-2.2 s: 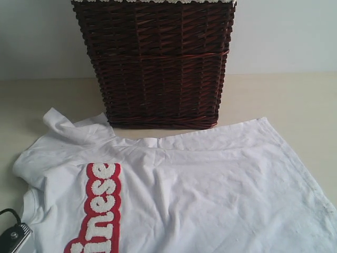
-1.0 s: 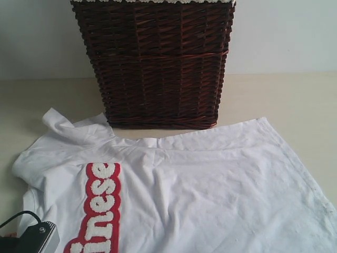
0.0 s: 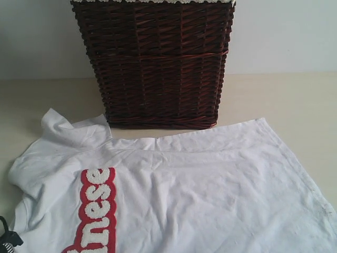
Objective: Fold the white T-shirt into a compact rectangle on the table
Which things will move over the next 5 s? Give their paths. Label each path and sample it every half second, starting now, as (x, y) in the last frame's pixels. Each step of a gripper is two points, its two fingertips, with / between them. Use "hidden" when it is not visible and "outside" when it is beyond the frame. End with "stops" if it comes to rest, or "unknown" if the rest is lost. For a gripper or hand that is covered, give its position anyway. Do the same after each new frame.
white T-shirt with red lettering: (173, 196) (173, 196) (173, 196) (172, 195) (172, 195) (173, 195) (176, 195) (178, 194) (178, 192) (173, 191) (168, 189)
robot's left gripper: outside outside outside outside (1, 197)/(1, 198) (14, 192)/(13, 217) (79, 164)/(80, 164) (124, 208)/(124, 208) (94, 143)/(94, 143) (78, 139)/(78, 139) (51, 133)/(51, 133)

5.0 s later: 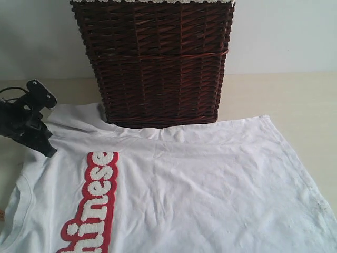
robot's left gripper: (51, 133)/(51, 133) (71, 95)/(71, 95) (82, 115)/(82, 115) (73, 100)/(73, 100) (96, 118)/(97, 118) (85, 112)/(85, 112) (83, 94)/(83, 94) (32, 91)/(32, 91) (28, 176)/(28, 176) (9, 190)/(1, 212) (19, 192)/(4, 246)

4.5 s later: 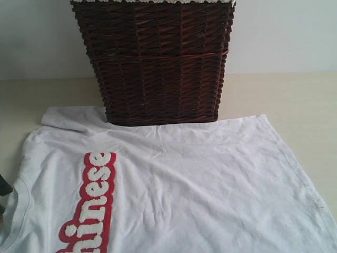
robot's left gripper: (9, 190)/(1, 212) (19, 192)/(4, 246) (27, 207)/outside (20, 218)/outside (13, 231)/(10, 240) stops
robot's right gripper: outside outside outside outside outside outside outside outside outside (322, 210)/(314, 192) (331, 201)/(311, 163)

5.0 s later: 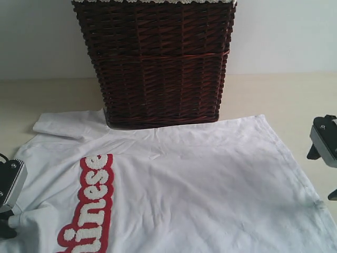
robot's right gripper: (331, 201)/(311, 163) (310, 207)/(288, 171) (305, 196)/(297, 182) (312, 206)/(299, 185) (308, 181)/(296, 149) (278, 138)/(293, 106) (273, 141)/(290, 110) (331, 216)/(307, 175) (322, 214)/(299, 173) (319, 210)/(314, 202) (319, 209)/(318, 207)

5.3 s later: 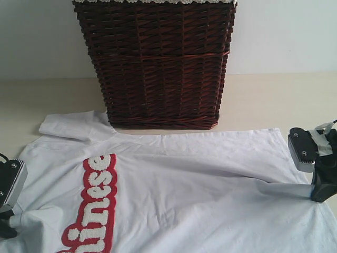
white T-shirt with red lettering: (167, 195) (167, 195) (167, 195) (167, 195) (167, 195) (167, 194) (164, 191) (161, 127) (158, 91) (155, 164) (153, 238)
robot's left gripper: (14, 231)/(11, 239) (14, 231)/(11, 239) (14, 231)/(11, 239) (14, 231)/(11, 239) (15, 232)/(11, 241) (18, 229)/(16, 237) outside outside outside stops
robot's right gripper: (319, 209)/(318, 208) (319, 209)/(319, 208) (319, 210)/(319, 208) (319, 209)/(319, 208) (319, 209)/(319, 208) (319, 208)/(319, 207) (333, 169)/(333, 167) outside outside outside outside

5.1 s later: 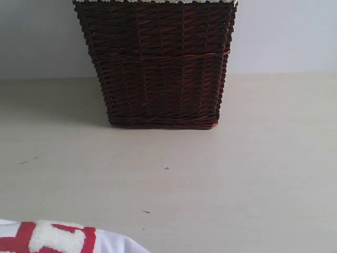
white T-shirt with red lettering: (153, 252) (153, 240) (155, 216) (157, 204) (149, 195) (142, 193) stops
robot's right gripper: outside outside outside outside outside outside outside outside outside/(228, 36) outside outside

